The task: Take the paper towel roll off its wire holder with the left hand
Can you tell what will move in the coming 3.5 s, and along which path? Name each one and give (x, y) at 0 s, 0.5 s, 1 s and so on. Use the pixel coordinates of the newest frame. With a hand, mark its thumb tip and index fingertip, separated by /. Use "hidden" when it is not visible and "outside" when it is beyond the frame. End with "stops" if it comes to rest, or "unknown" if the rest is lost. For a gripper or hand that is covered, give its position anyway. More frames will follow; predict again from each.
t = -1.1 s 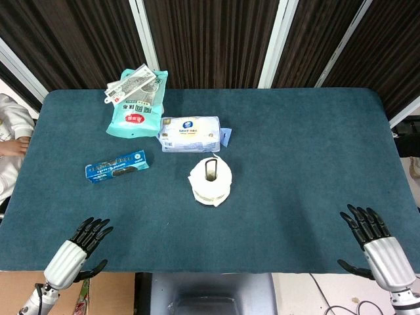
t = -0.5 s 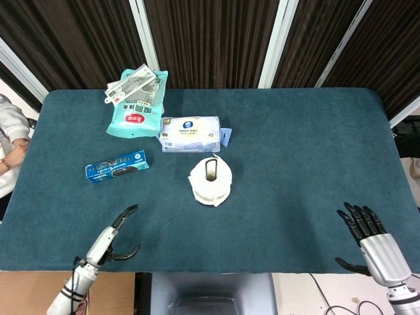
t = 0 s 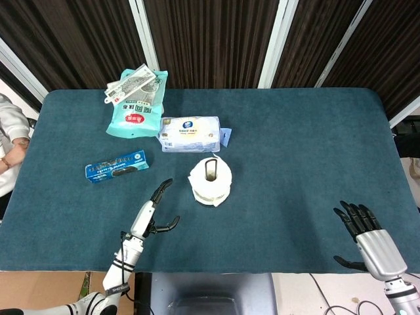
white paper towel roll: (211, 181) (211, 181) (213, 182) (214, 182) (214, 176) (203, 148) (180, 152) (156, 183)
black wire holder: (210, 186) (210, 186) (211, 186) (212, 186) (218, 185) (224, 188) stops
left robot hand: (178, 217)/(172, 180) (202, 199)/(193, 165) (213, 199)/(203, 165) (212, 198)/(203, 164) (212, 192)/(203, 158) (200, 174)/(182, 129) (178, 179)/(159, 133) (153, 204)/(144, 167)
right robot hand: (334, 257)/(334, 209) (337, 252)/(339, 203) (341, 251)/(345, 202) (342, 252)/(345, 203) (340, 256)/(341, 206) (338, 260)/(337, 210) (336, 262)/(334, 213) (334, 264)/(332, 214)

